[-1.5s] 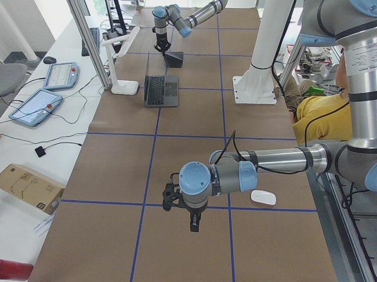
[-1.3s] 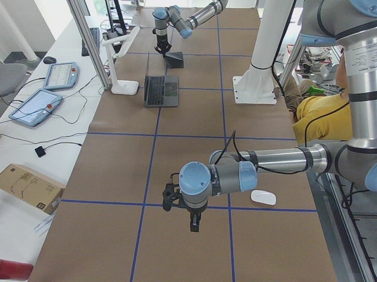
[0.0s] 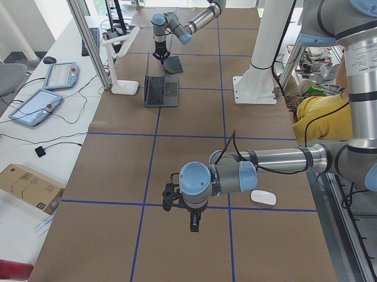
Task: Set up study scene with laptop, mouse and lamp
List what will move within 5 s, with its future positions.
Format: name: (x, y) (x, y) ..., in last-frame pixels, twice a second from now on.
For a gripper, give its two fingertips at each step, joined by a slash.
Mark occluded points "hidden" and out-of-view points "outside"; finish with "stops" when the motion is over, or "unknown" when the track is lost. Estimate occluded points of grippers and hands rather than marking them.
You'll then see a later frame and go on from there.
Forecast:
robot's left gripper: (196, 225)/(198, 202) (196, 225)/(198, 202) (196, 225)/(198, 202) (196, 225)/(198, 202) (192, 222)/(195, 198) (186, 212)/(191, 190) (181, 201)/(187, 178) (188, 202)/(194, 180) (203, 200)/(208, 180) (226, 199)/(229, 179) (244, 203)/(246, 184)
robot's right gripper: (164, 65)/(164, 65) (162, 65)/(162, 65) (161, 65)/(163, 66) (158, 65)/(167, 65) (158, 62)/(168, 59) (160, 50)/(165, 45) (166, 33)/(168, 28) (178, 19)/(177, 14) (182, 17)/(181, 12) stops

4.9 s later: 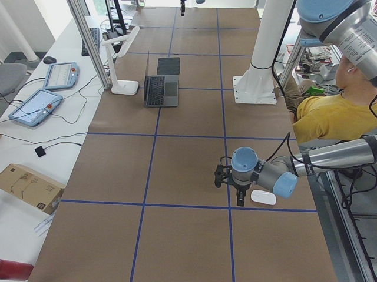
robot's left gripper: (241, 202)/(242, 183) (249, 204)/(251, 185) (254, 203)/(255, 185) (256, 203)/(258, 185) (256, 199)/(257, 182) (256, 201)/(258, 184) (260, 203)/(263, 187) (261, 205)/(264, 189) (259, 206)/(262, 190) (260, 205)/(262, 193) (260, 204)/(262, 194)

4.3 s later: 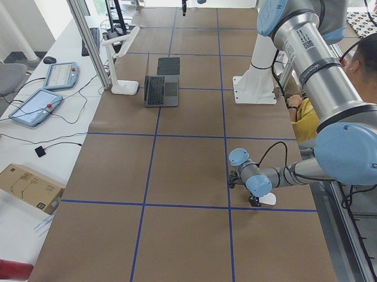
white computer mouse: (263, 197) (264, 198) (265, 188) (265, 171) (258, 154) (241, 131) (221, 104) (205, 88) (191, 75) (181, 65) (178, 61)
robot's left gripper: (259, 206)/(262, 191) (260, 204)/(262, 194) (261, 198)/(263, 188) (263, 178)/(265, 168) (256, 159)/(257, 149) (236, 138)/(237, 129) (217, 110)/(217, 102) (203, 86)/(204, 79) (186, 75)/(186, 69) (176, 66)/(176, 61) (173, 64)/(173, 58)

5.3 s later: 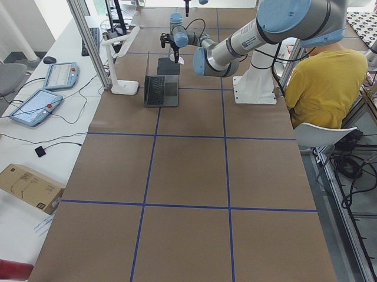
white computer mouse: (177, 59) (177, 59) (174, 61) (170, 64) (166, 69) stops
robot's left gripper: (177, 63)/(176, 58) (179, 63)/(178, 57) (172, 65)/(171, 60) (170, 68)/(169, 62) (170, 68)/(169, 59) (173, 59)/(172, 50) (178, 64)/(179, 54) (177, 84)/(183, 74) (162, 122)/(173, 111) (168, 170)/(176, 153) (184, 195)/(190, 176)
robot's right gripper: (188, 18)/(188, 13) (189, 18)/(188, 13) (188, 18)/(188, 13) (189, 18)/(188, 13) (189, 18)/(189, 13) (188, 18)/(188, 13) (187, 16)/(187, 11) (187, 10)/(188, 5) (187, 4)/outside stops

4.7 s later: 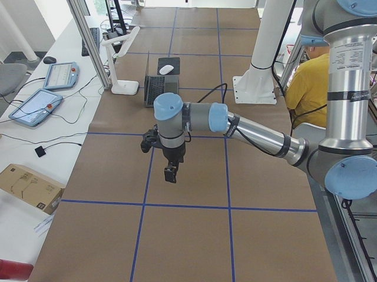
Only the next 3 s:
robot's left gripper: (174, 183)/(181, 164) (186, 201)/(193, 181) stops

